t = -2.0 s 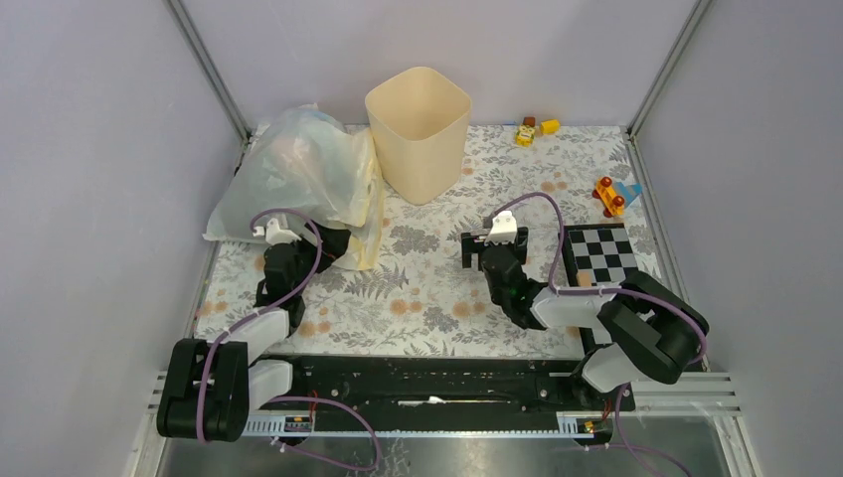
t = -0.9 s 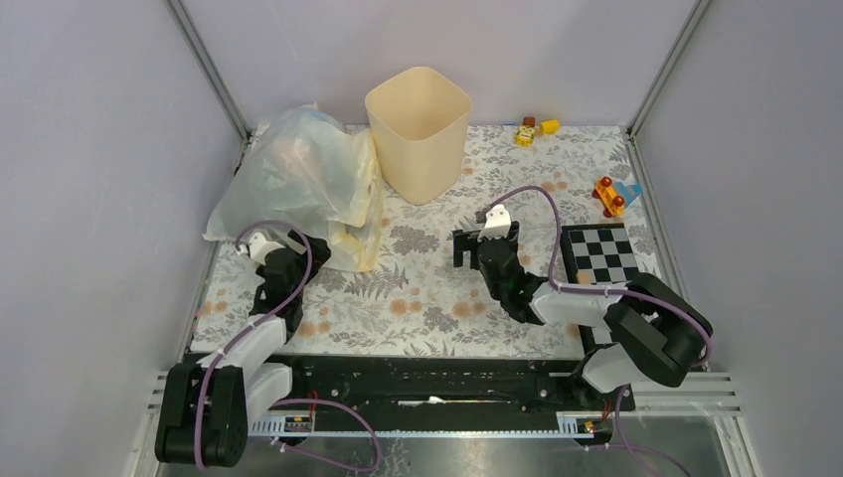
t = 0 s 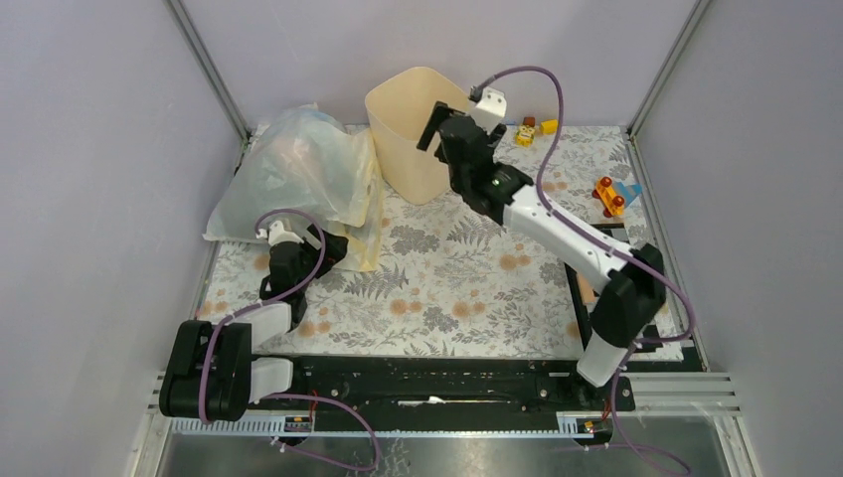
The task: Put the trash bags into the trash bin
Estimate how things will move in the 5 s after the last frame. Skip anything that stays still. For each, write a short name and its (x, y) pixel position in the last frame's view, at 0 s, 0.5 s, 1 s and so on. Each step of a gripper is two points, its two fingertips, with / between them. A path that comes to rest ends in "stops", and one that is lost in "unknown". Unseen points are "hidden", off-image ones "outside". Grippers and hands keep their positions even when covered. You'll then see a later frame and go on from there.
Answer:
beige trash bin: (419, 133) (419, 136) (424, 156) (476, 214) (484, 228) (483, 227) (477, 224) (447, 207) (441, 204) (441, 204) (452, 196)
robot's left gripper: (323, 255)/(345, 238) (323, 254)/(345, 238) (323, 254)/(346, 238) (324, 255)/(346, 238) (326, 239)/(326, 239) (309, 246)/(309, 246) stops
robot's right gripper: (431, 127)/(470, 140) (438, 122)/(471, 141) (471, 157)/(471, 157) (514, 196)/(528, 198) (502, 206)/(544, 205) (518, 263)/(553, 255) (484, 292)/(511, 283) (454, 254)/(480, 246) (436, 289)/(467, 274) (366, 293)/(399, 271) (359, 261)/(384, 238)

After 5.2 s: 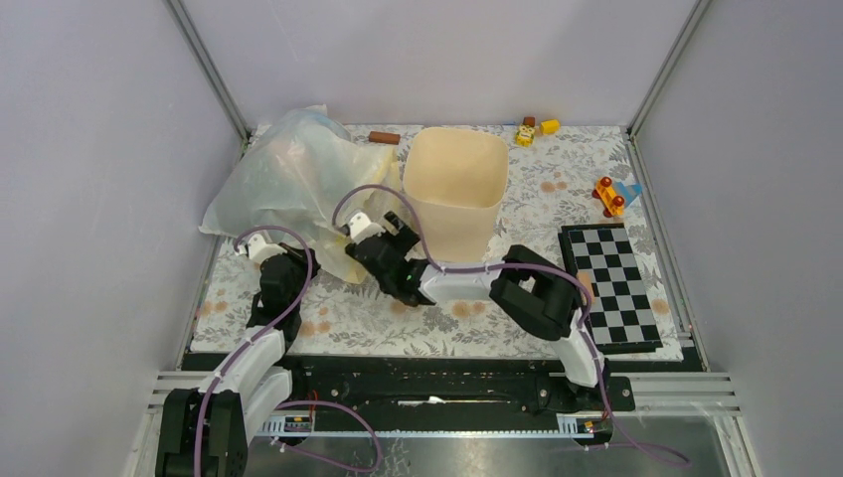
beige trash bin: (456, 192) (474, 182) stops
large translucent yellow-rimmed bag: (307, 191) (307, 192) (303, 213) stops
blue trash bag: hidden hidden hidden hidden hidden hidden hidden (324, 238) (323, 237) (326, 242) (349, 254)
robot's left gripper: (310, 249)/(310, 249) (308, 256)/(308, 256) (283, 291)/(300, 266) (292, 262)/(309, 237) (324, 258)/(342, 235) (311, 255)/(320, 240) (304, 217)/(304, 217) (290, 236)/(290, 236) (290, 239)/(290, 239) stops
robot's right gripper: (377, 242)/(403, 222) (392, 240)/(421, 219) (382, 246)/(412, 225) (400, 262)/(429, 240) (397, 262)/(427, 240) (399, 263)/(429, 241) (394, 272)/(410, 257) (359, 260)/(369, 253) (333, 254)/(353, 244) (330, 239)/(330, 239) (359, 239)/(359, 239)

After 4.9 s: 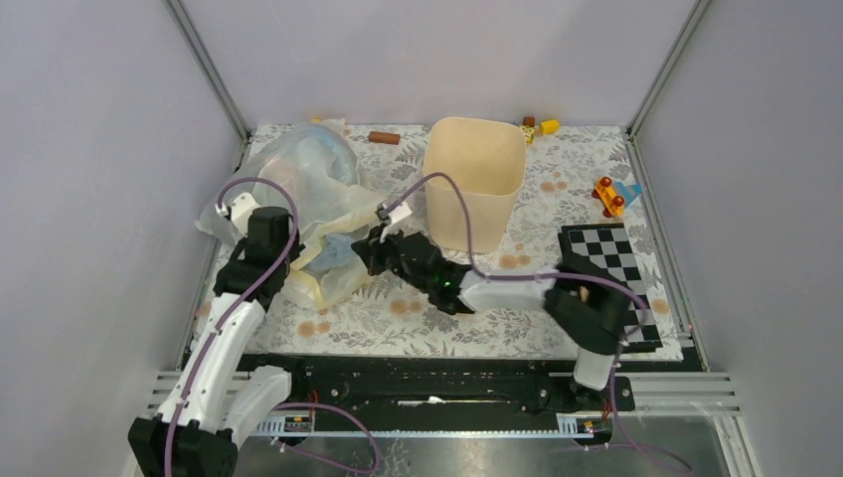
blue trash bag: (333, 252) (413, 263) (482, 273) (487, 290) (442, 302) (446, 317) (442, 320) (438, 315) (413, 290) (392, 282) (386, 291)
robot's left gripper: (286, 243)/(286, 243) (315, 255)/(315, 255) (324, 248)/(324, 248) (308, 237)/(326, 212) (352, 232)/(374, 220) (405, 283)/(425, 286) (418, 283)/(438, 288) (426, 278)/(426, 278) (402, 249)/(402, 249) (378, 235)/(378, 235) (382, 247)/(382, 247)
robot's right gripper: (354, 244)/(354, 244) (432, 230)/(432, 230) (508, 251)/(508, 251) (499, 266)/(499, 266) (470, 272)/(470, 272) (469, 299)/(469, 299) (465, 296)/(465, 296) (454, 300)/(476, 285) (432, 330)/(460, 303) (420, 305)/(451, 281) (399, 319)/(428, 293)

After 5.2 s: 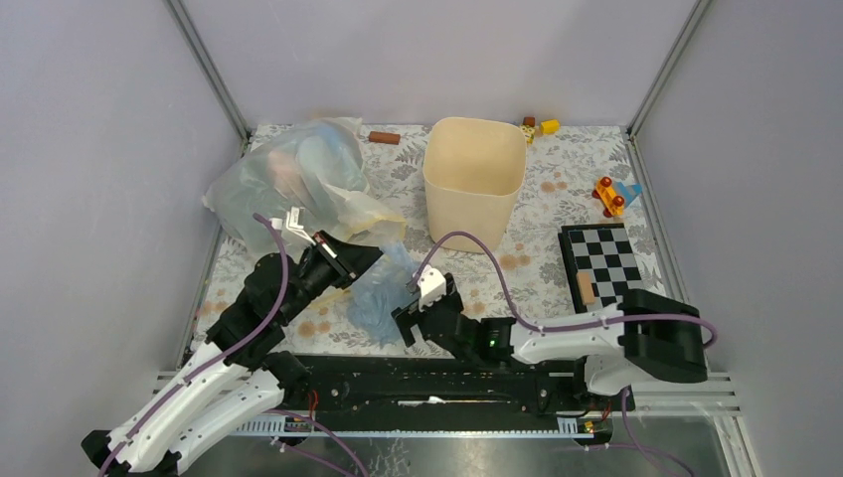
blue trash bag: (385, 294) (405, 283) (422, 282) (422, 283) (419, 281) (415, 278) (410, 284) (409, 291) (408, 291) (421, 284) (417, 279)
robot's left gripper: (383, 248)/(383, 248) (335, 229)/(335, 229) (349, 255)/(373, 252) (350, 267)/(379, 258) (364, 250)/(377, 244) (362, 250)/(362, 250) (346, 269)/(346, 269) (352, 272)/(352, 272) (345, 274)/(345, 274) (350, 274)/(352, 273) (354, 265)/(380, 258)
robot's right gripper: (398, 315)/(430, 292) (476, 291)/(476, 291) (480, 283)/(481, 282) (476, 288)/(478, 288) (473, 285)/(476, 284) (471, 273)/(471, 273) (491, 260)/(493, 260) (458, 294)/(476, 286) (465, 289)/(465, 289) (487, 276)/(487, 276) (453, 264)/(453, 264)

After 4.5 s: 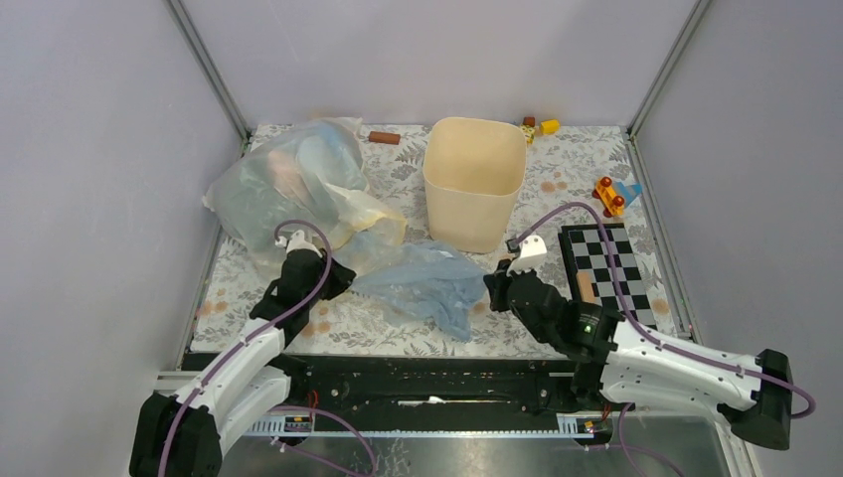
blue trash bag: (421, 283) (417, 279) (430, 274) (442, 277) (430, 280) (423, 278) (426, 268) (430, 260) (428, 274) (423, 281) (422, 283)
robot's left gripper: (350, 274)/(353, 272) (356, 267)/(381, 260) (322, 282)/(348, 263) (378, 286)/(401, 278) (421, 316)/(436, 318) (420, 323)/(442, 317) (423, 303)/(423, 303) (416, 298)/(416, 298) (409, 302)/(409, 302) (409, 310)/(409, 310) (407, 312)/(408, 313)
robot's right gripper: (486, 276)/(486, 276) (452, 263)/(452, 263) (468, 255)/(468, 255) (470, 258)/(470, 258) (440, 253)/(440, 253) (433, 254)/(433, 254) (460, 245)/(460, 245) (513, 248)/(513, 248) (471, 263)/(507, 250) (449, 262)/(486, 253) (462, 254)/(466, 254)

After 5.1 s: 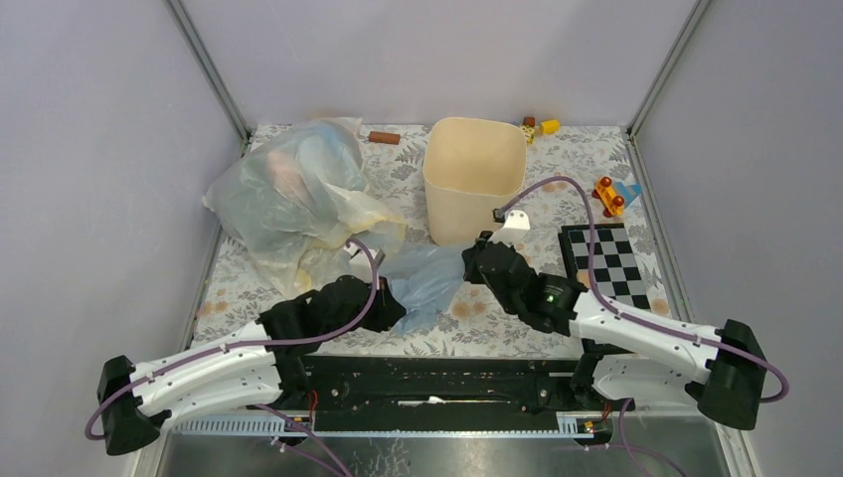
blue trash bag: (423, 282) (450, 275) (470, 280) (465, 281) (460, 286) (465, 292) (474, 294) (483, 293) (471, 280) (447, 249) (432, 241)
robot's left gripper: (402, 308)/(404, 309) (370, 293)/(396, 293) (390, 317)/(405, 318) (409, 314)/(426, 317) (412, 285)/(440, 296) (419, 274)/(450, 289) (442, 269)/(470, 287) (468, 270)/(497, 288) (496, 268)/(498, 269) (448, 215)/(448, 215) (428, 213)/(428, 213)
robot's right gripper: (466, 251)/(466, 251) (505, 256)/(505, 256) (521, 259)/(521, 259) (527, 265)/(527, 265) (469, 236)/(474, 236) (449, 240)/(459, 239) (462, 235)/(475, 236) (535, 222)/(572, 232) (546, 230)/(583, 240) (504, 267)/(535, 270) (461, 281)/(480, 279)

